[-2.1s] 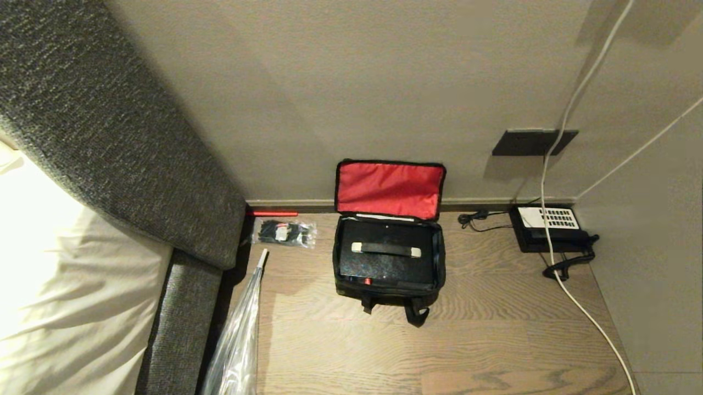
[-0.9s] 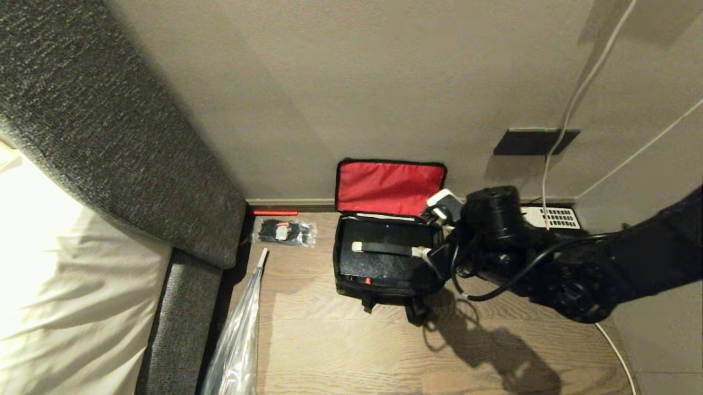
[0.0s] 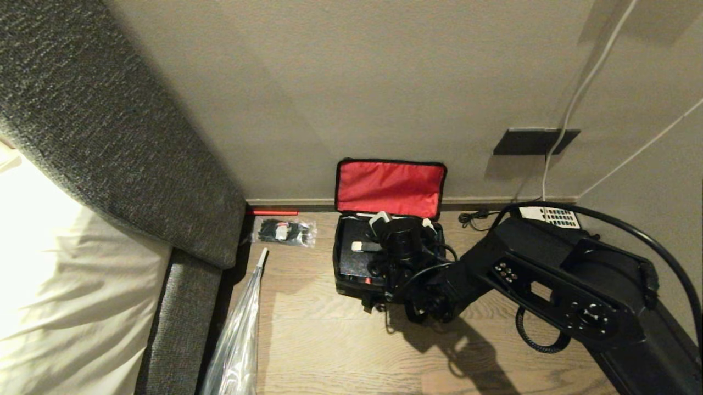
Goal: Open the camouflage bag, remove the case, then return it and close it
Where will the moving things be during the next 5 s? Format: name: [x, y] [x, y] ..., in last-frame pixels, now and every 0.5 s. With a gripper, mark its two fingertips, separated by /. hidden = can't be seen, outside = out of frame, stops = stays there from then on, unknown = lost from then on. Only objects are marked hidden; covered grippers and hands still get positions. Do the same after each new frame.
robot's right gripper: [398, 242]/[427, 219] [366, 253]/[389, 222] [382, 250]/[396, 215] [383, 249]/[396, 213] [399, 268]/[410, 227] [401, 233]/[419, 198] [382, 243]/[394, 208] [400, 260]/[410, 226] [394, 260]/[405, 228] [398, 255]/[409, 225] [403, 252]/[413, 221]

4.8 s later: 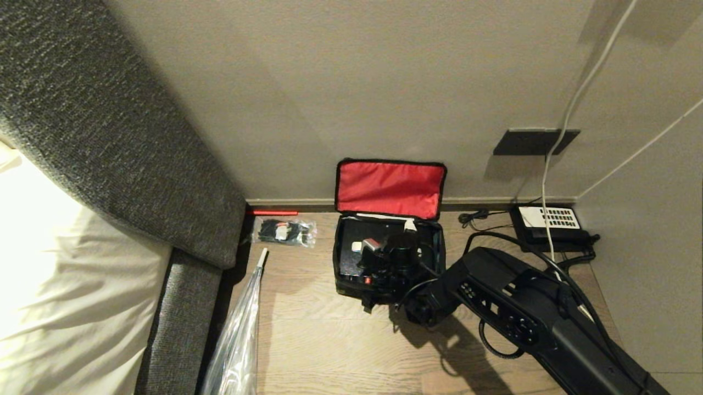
camouflage bag with red-lined lid: [389, 236] [389, 236] [389, 232] [389, 231] [390, 231] [391, 230] [394, 227] [406, 224] [400, 224] [398, 229] [398, 230]
black case with handle: [387, 253] [387, 253] [388, 250] [388, 250] [389, 249] [391, 248] [394, 243] [403, 235] [399, 229] [396, 238] [395, 239]
robot's right gripper: [401, 251]/[411, 220] [402, 250]/[413, 220] [397, 237]/[411, 209] [398, 239]/[410, 211] [404, 237]/[409, 224] [404, 232]/[405, 229] [405, 222]/[406, 220] [414, 210]/[416, 207] [411, 190]/[412, 189] [411, 196]/[412, 195] [409, 229]/[409, 228]

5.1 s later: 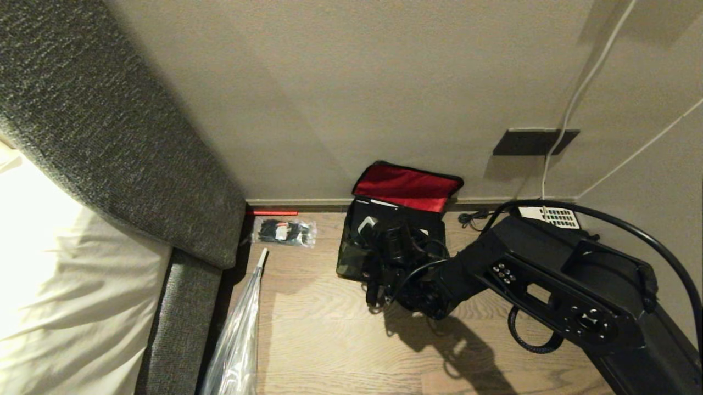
robot's right gripper: [407, 232]/[407, 231] [399, 241]/[405, 234] [391, 238]/[409, 219] [399, 231]/[412, 204] [397, 241]/[403, 212] [400, 239]/[404, 210] [412, 232]/[418, 203] [409, 237]/[418, 208] [400, 247]/[411, 214] [397, 234]/[411, 199] [397, 232]/[413, 196]

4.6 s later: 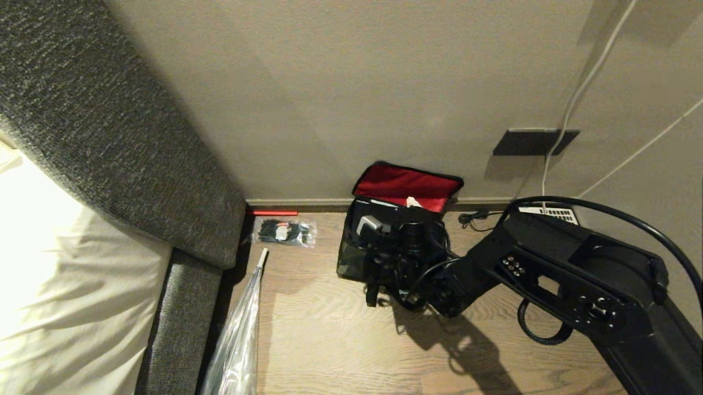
robot's right gripper: [397, 233]/[412, 198] [397, 232]/[413, 196] [397, 234]/[413, 198] [397, 243]/[410, 208] [398, 247]/[408, 214] [399, 251]/[408, 219] [404, 234]/[413, 204] [407, 234]/[415, 205] [409, 230]/[413, 215] [410, 223]/[411, 221] [414, 210]/[416, 207]

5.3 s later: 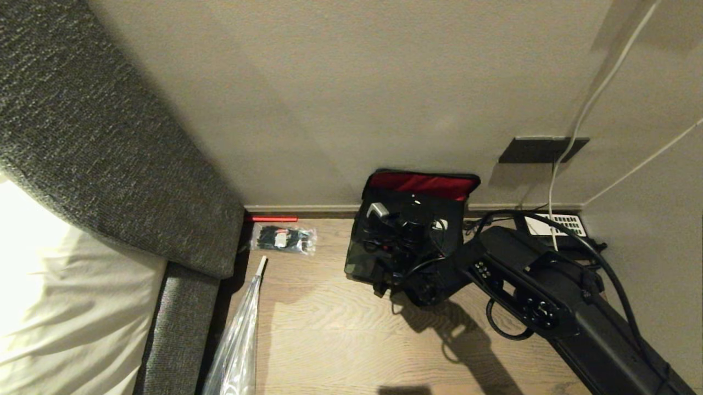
camouflage bag with red-lined lid: [409, 234] [395, 227] [408, 224] [406, 229] [405, 233] [403, 237] [397, 239] [392, 241] [388, 242] [394, 240] [404, 237]
black case with handle: [409, 233] [398, 219] [409, 217] [408, 222] [408, 227] [406, 231] [400, 233] [393, 235] [391, 235] [403, 226] [415, 220]
robot's right gripper: [415, 197]/[417, 194] [408, 179]/[410, 176] [415, 179]/[417, 175] [421, 186]/[423, 182] [420, 192]/[422, 188] [410, 199]/[412, 196] [390, 217]/[392, 214] [388, 217]/[390, 215] [398, 204]/[400, 201] [415, 190]/[418, 186] [431, 182]/[433, 179]

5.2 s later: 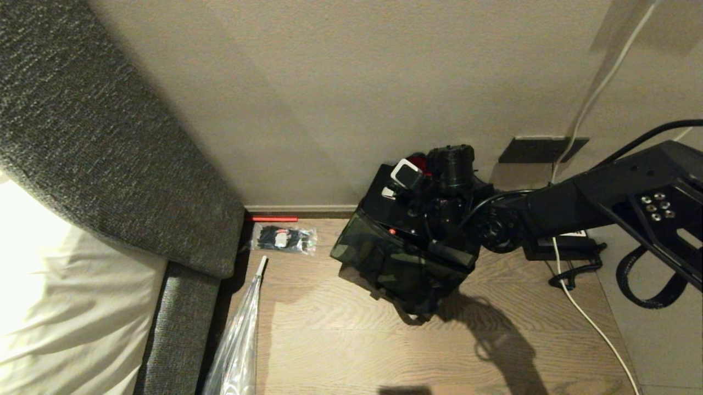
camouflage bag with red-lined lid: [408, 237] [410, 237] [419, 236] [422, 240] [357, 286] [342, 279] [345, 275] stops
black case with handle: [420, 218] [429, 209] [440, 197] [448, 187] [414, 211] [415, 221] [440, 217] [456, 222] [475, 242] [509, 273] [533, 287]
robot's right gripper: [433, 179]/[436, 175] [443, 161]/[445, 157] [460, 127]/[464, 122] [464, 127]/[467, 122] [418, 174]/[420, 170] [425, 181]/[428, 177] [459, 179]/[462, 175] [472, 181]/[475, 177] [493, 205]/[496, 201] [532, 237]/[535, 235] [555, 272]/[559, 269]

